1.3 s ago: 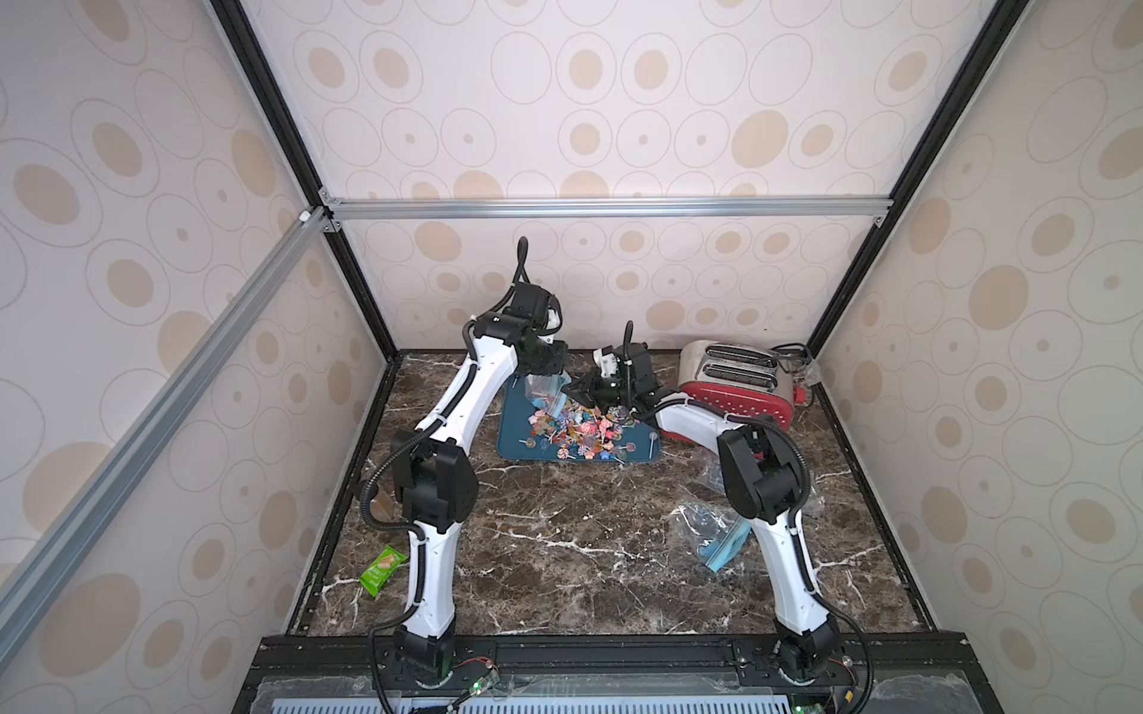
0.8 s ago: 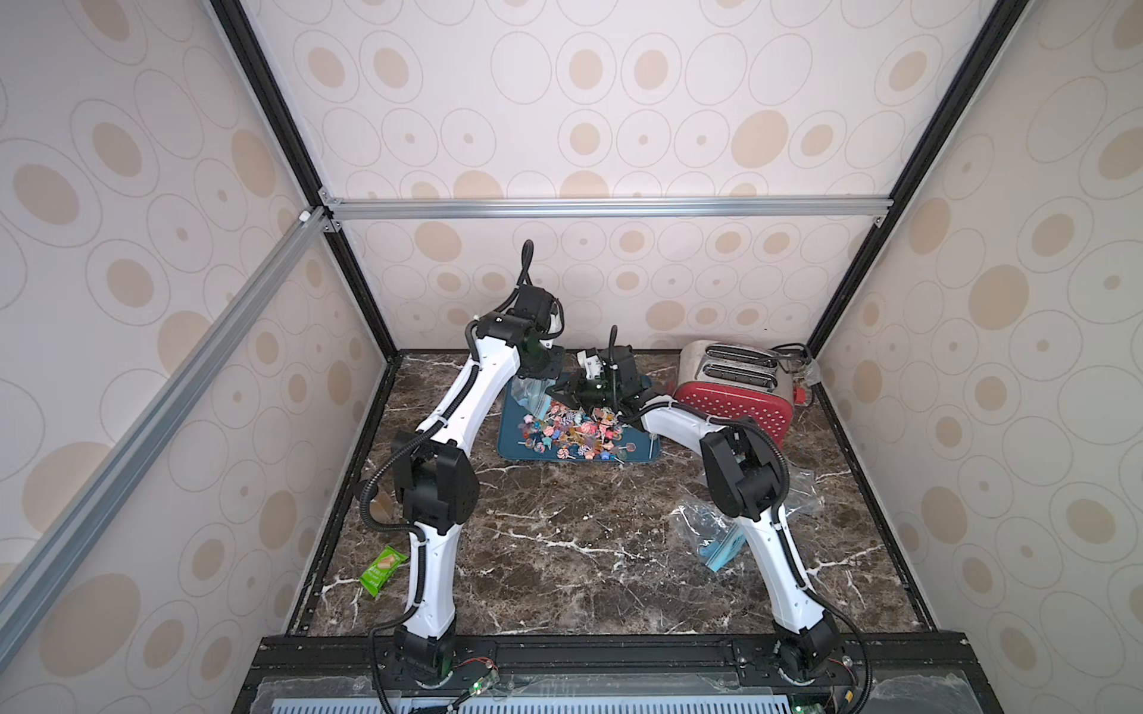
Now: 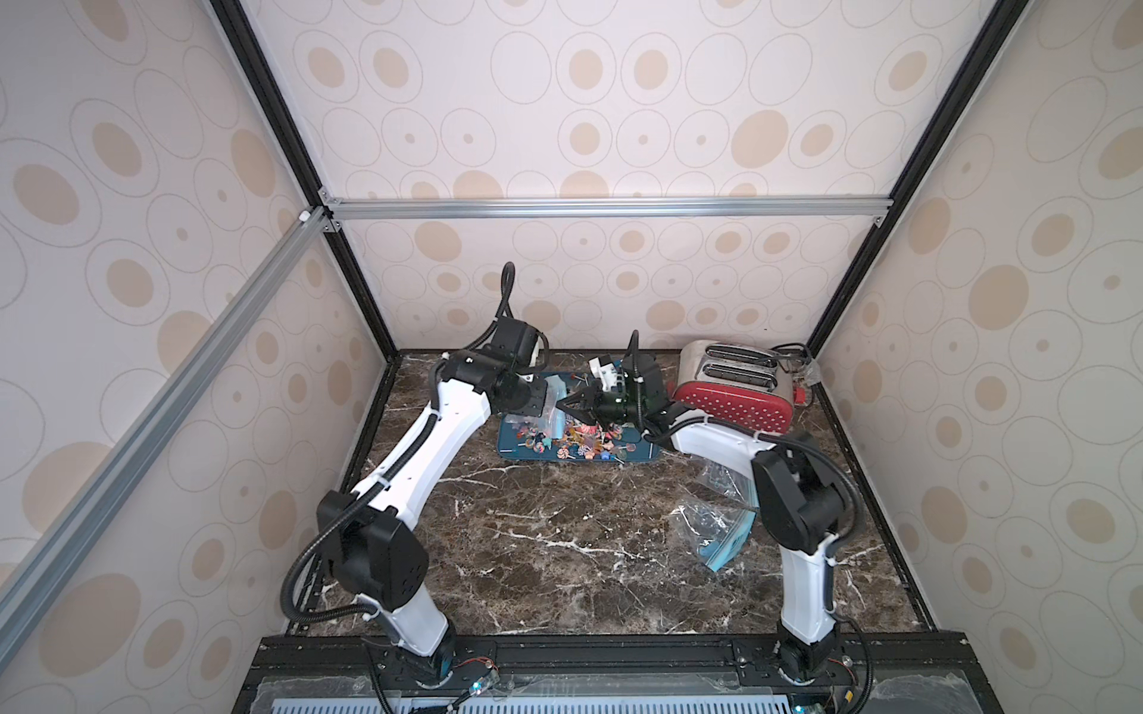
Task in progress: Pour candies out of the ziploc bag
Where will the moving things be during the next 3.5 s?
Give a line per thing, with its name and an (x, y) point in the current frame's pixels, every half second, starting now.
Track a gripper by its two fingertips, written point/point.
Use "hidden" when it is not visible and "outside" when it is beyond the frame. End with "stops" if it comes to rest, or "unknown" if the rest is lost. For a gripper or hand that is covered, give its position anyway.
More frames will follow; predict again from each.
clear ziploc bag with blue seal: (539, 411) (611, 468) (641, 525) stops
robot's left gripper: (530, 402)/(530, 402) (546, 453)/(591, 463) (535, 455)/(582, 462) (523, 451)/(571, 458) (396, 440)/(444, 420) (395, 489)/(440, 473) (425, 446)/(468, 441) (427, 446)/(471, 442)
robot's right gripper: (558, 405)/(558, 405) (620, 464)/(620, 464) (657, 524)/(658, 525) (653, 503)/(689, 509) (763, 441)/(814, 456) (750, 472)/(796, 480) (727, 443)/(769, 442) (725, 445)/(767, 443)

